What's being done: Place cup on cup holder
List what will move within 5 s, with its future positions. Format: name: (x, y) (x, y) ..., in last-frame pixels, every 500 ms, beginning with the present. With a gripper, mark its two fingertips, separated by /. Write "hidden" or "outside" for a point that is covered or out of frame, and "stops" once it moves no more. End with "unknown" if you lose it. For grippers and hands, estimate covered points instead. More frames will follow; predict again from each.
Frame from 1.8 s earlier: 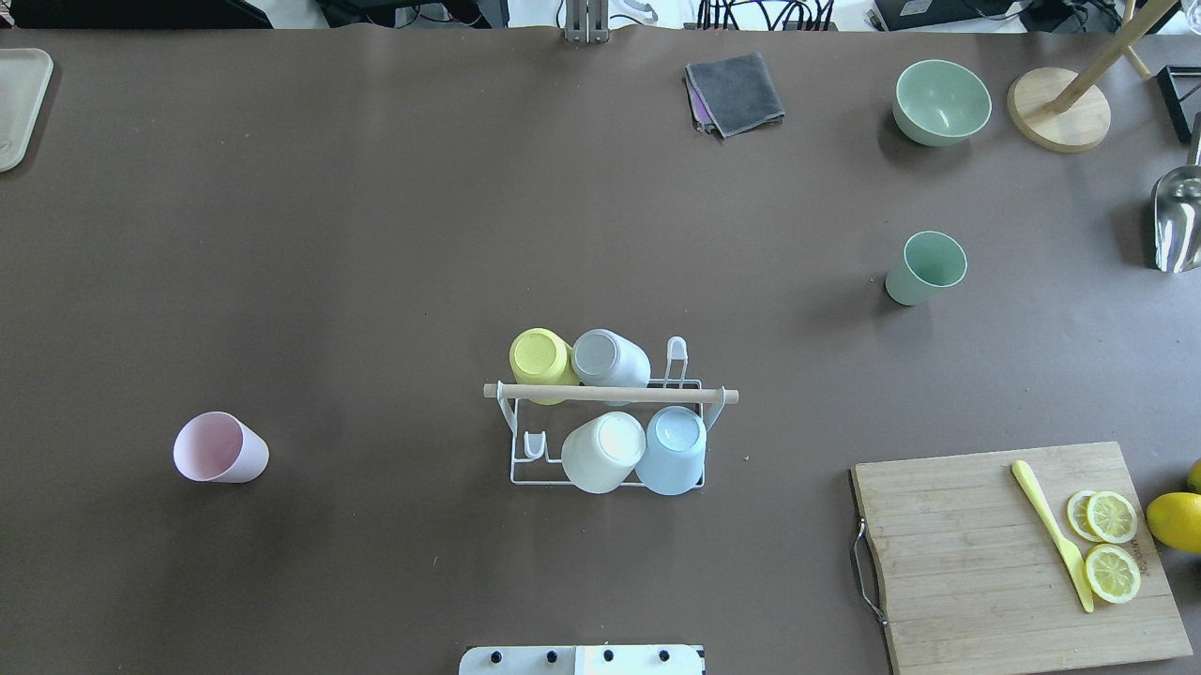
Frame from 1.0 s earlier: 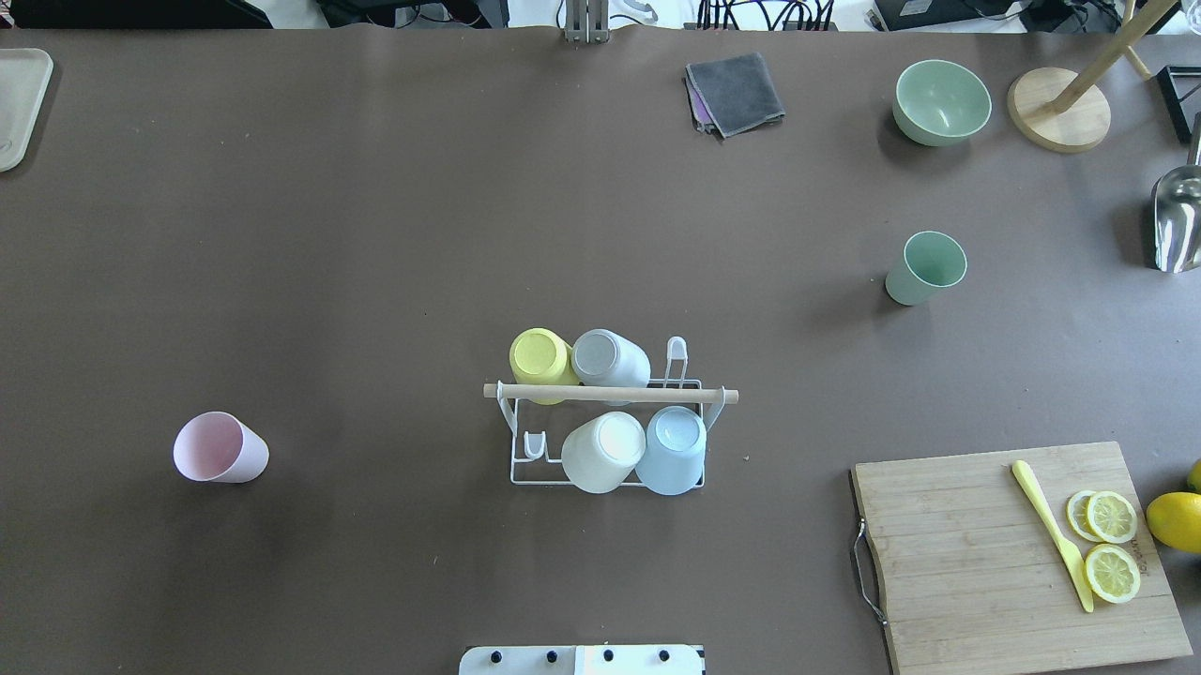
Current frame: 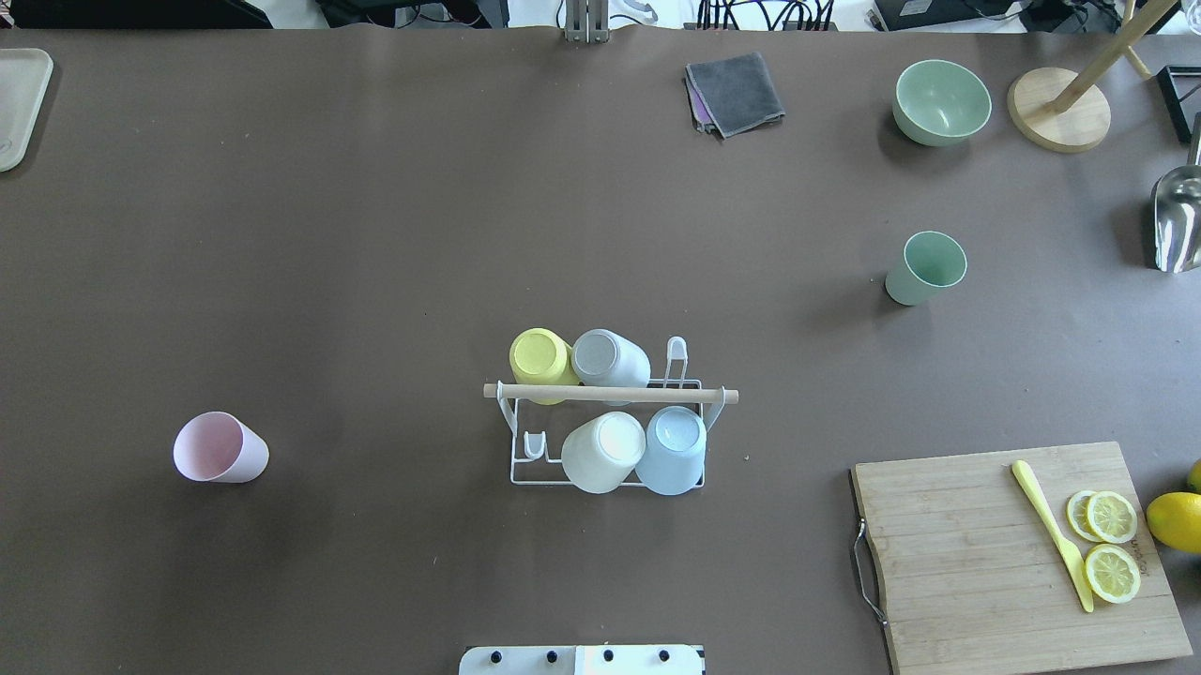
robot's left gripper: outside outside outside outside outside/(61, 227) (77, 208)/(145, 261) (131, 256)/(194, 314) (186, 300)/(241, 363) (219, 337)/(260, 400) (242, 367)/(279, 429) (247, 379)/(281, 440)
robot's right gripper: outside outside outside outside outside outside outside outside (1130, 183)/(1196, 159) (1062, 193)/(1123, 166) (1005, 207)/(1065, 176)

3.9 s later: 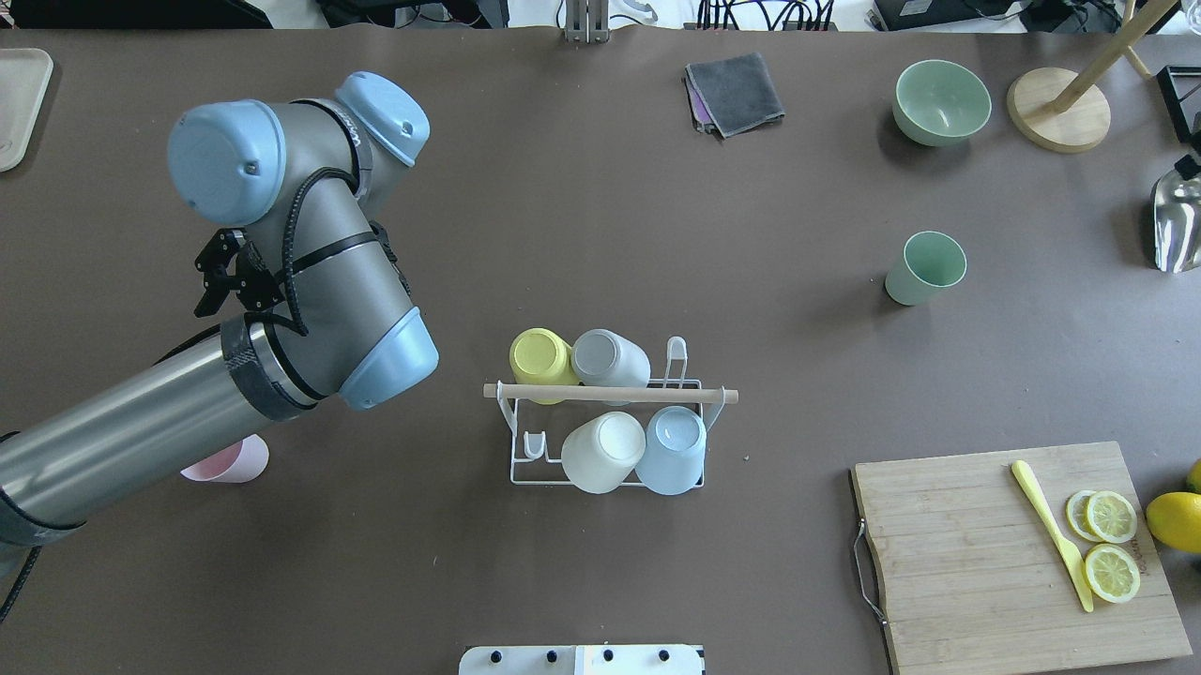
robot's left gripper: (210, 326)/(254, 389) (237, 359)/(275, 422) (249, 377)/(284, 438) (237, 395)/(270, 456) (233, 417)/(264, 478) (219, 423)/(249, 484) (205, 429)/(234, 490) (186, 436)/(215, 497) stops
robot's right gripper: (1162, 180)/outside (1076, 192)/(1138, 165) (1023, 199)/(1083, 170) (972, 216)/(1032, 181) (931, 230)/(989, 188) (914, 245)/(971, 203) (901, 251)/(958, 210) (884, 236)/(931, 190) (890, 242)/(933, 196) (891, 254)/(927, 203) (899, 270)/(932, 219)

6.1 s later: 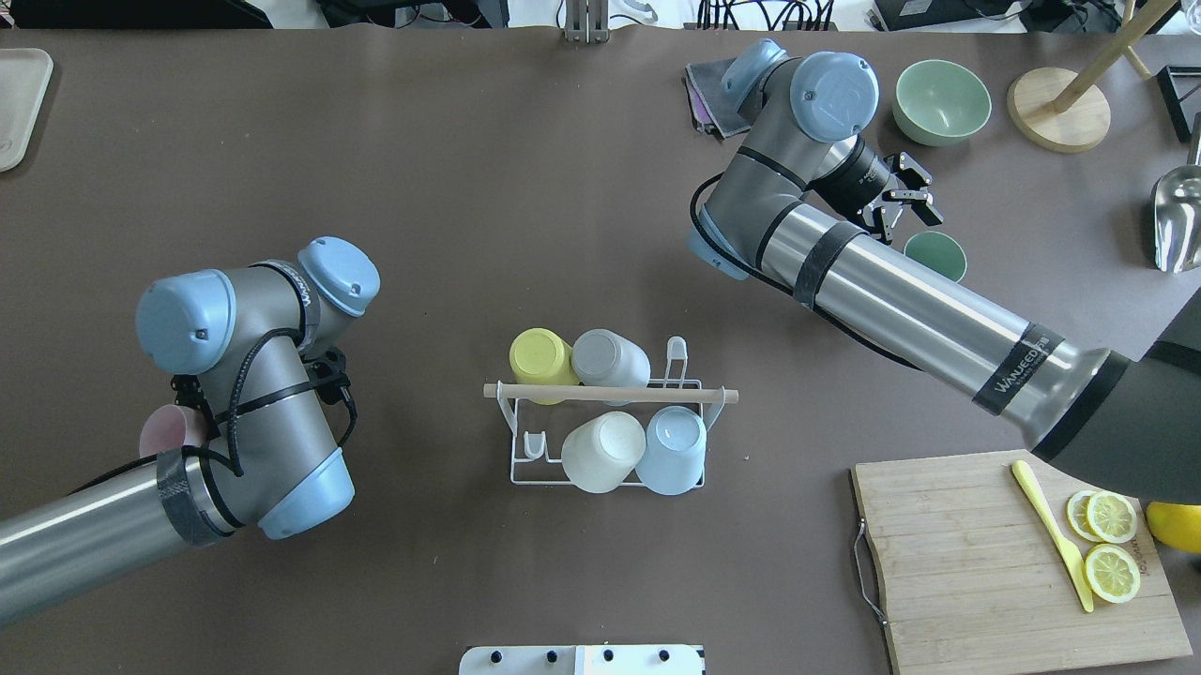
pink cup: (188, 431) (140, 341) (163, 288) (186, 246) (190, 217) (219, 198) (248, 179) (292, 154) (314, 141) (362, 192) (457, 305)
mint green cup: (925, 268) (925, 268) (925, 268) (925, 268) (925, 268) (925, 268) (925, 268) (928, 268) (928, 249) (927, 231) hidden
robot's left gripper: (168, 424)/(190, 472) (130, 331)/(152, 383) (126, 267)/(150, 322) (163, 229)/(189, 284) (159, 199)/(186, 259) (192, 177)/(225, 235) (248, 147)/(281, 205) (301, 123)/(333, 183) (305, 120)/(338, 180) (353, 123)/(385, 187) (481, 254)/(500, 327)
robot's right gripper: (906, 283)/(933, 230) (909, 283)/(933, 228) (912, 288)/(933, 234) (914, 292)/(934, 238) (916, 296)/(932, 241) (917, 297)/(931, 242) (919, 302)/(931, 249) (925, 299)/(934, 258) (927, 282)/(935, 241) (905, 262)/(916, 219) (847, 242)/(859, 200)

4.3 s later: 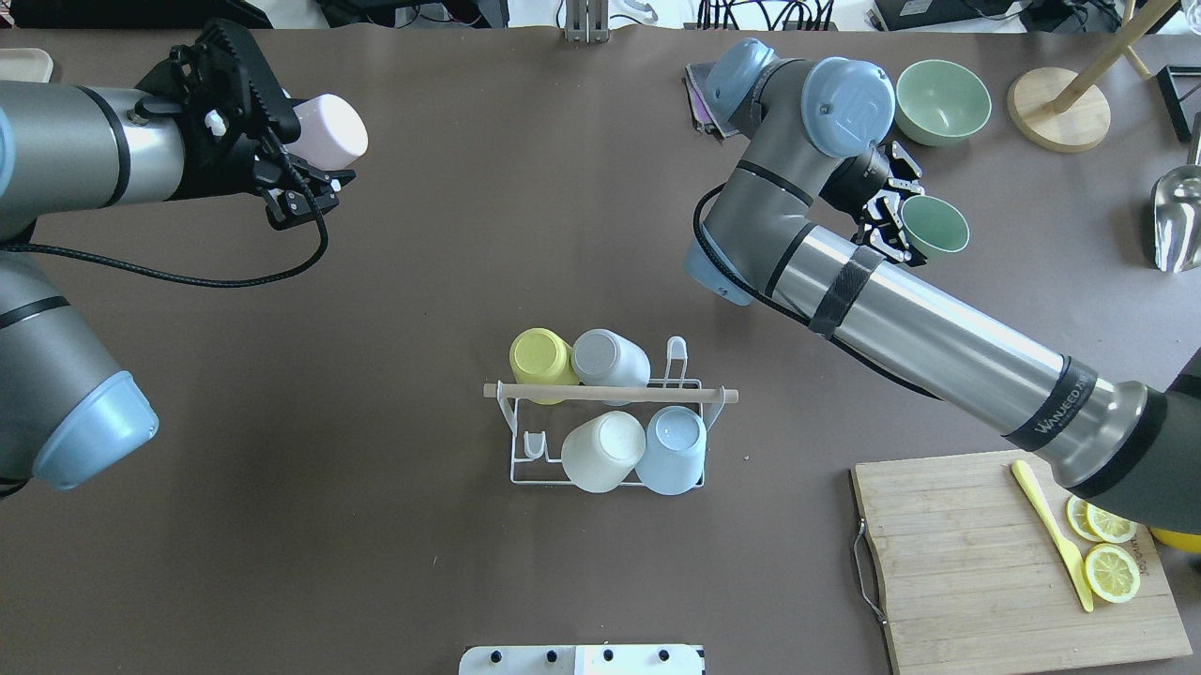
pink cup: (317, 139) (413, 252) (490, 375) (510, 456) (514, 471) (525, 473) (529, 485) (533, 498) (537, 502) (536, 499) (533, 486)
mint green cup: (927, 231) hidden hidden (775, 173) (764, 175) (769, 170) (769, 155) (753, 155) (732, 182) (708, 218) (693, 266)
robot's left gripper: (316, 116)/(349, 177) (421, 174)/(447, 243) (527, 341)/(538, 421) (554, 421)/(556, 504) (559, 427)/(559, 505) (569, 430)/(568, 500) (565, 442)/(563, 513) (571, 456)/(569, 528) (576, 460)/(573, 531) (575, 459)/(572, 530) (571, 444)/(570, 515)
robot's right gripper: (920, 266)/(929, 224) (873, 252)/(886, 209) (821, 224)/(830, 182) (757, 196)/(771, 155) (758, 205)/(771, 164) (758, 200)/(774, 159) (759, 178)/(778, 139) (728, 178)/(750, 142) (712, 213)/(732, 177) (684, 241)/(702, 199) (664, 313)/(679, 261)

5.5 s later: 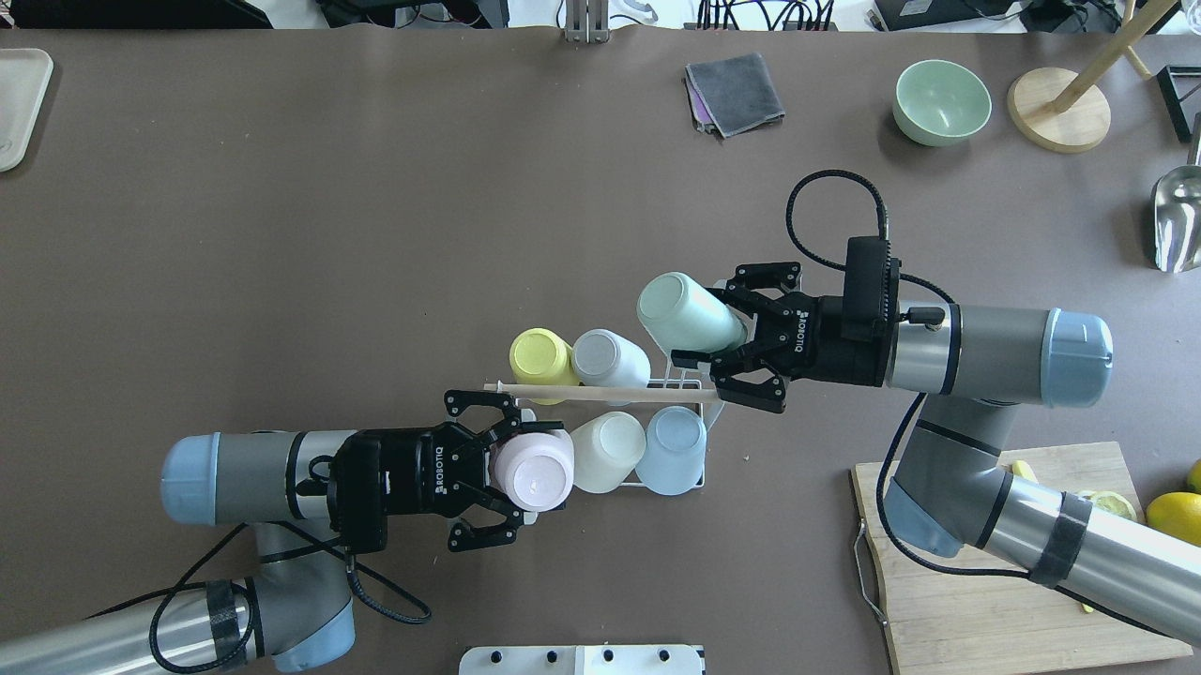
mint green cup: (689, 319) (688, 319) (686, 319) (678, 317) (677, 318) (679, 320) (678, 323) (677, 333) (676, 346) (676, 359) (676, 364)
robot's left gripper: (567, 429)/(569, 499) (564, 424)/(567, 493) (565, 422)/(568, 491) (565, 420)/(569, 488) (564, 416)/(569, 483) (557, 404)/(563, 493) (558, 403)/(565, 493) (562, 399)/(569, 490) (577, 356)/(585, 451) (551, 301)/(561, 393) (479, 260)/(493, 343)
robot's right gripper: (669, 347)/(682, 292) (669, 349)/(682, 292) (665, 349)/(678, 293) (655, 346)/(668, 291) (656, 345)/(670, 291) (658, 348)/(672, 294) (658, 353)/(671, 299) (662, 361)/(679, 291) (666, 361)/(683, 286) (742, 324)/(752, 252) (846, 284)/(859, 229)

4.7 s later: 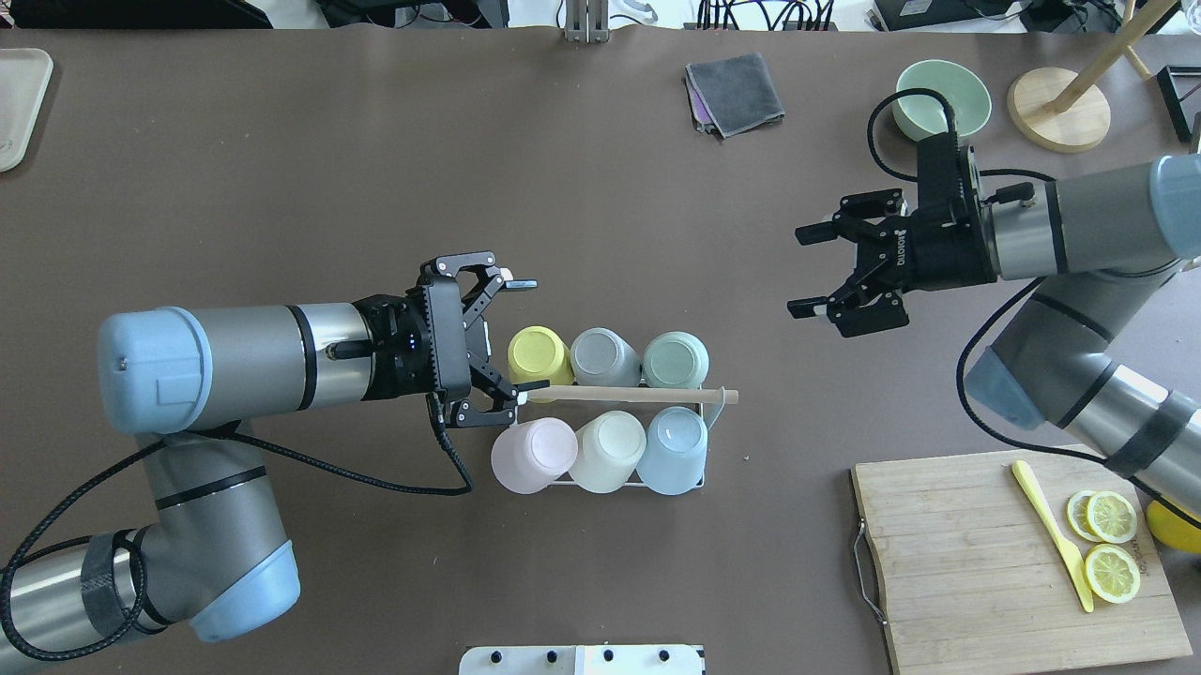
robot's left gripper: (531, 287)/(543, 377) (443, 245)/(460, 325) (334, 214)/(359, 289) (195, 193)/(232, 265) (31, 236)/(81, 293) outside outside outside outside stops
robot's right gripper: (785, 305)/(794, 238) (872, 275)/(891, 226) (956, 240)/(997, 214) (1092, 214)/(1156, 209) outside outside outside outside outside outside outside

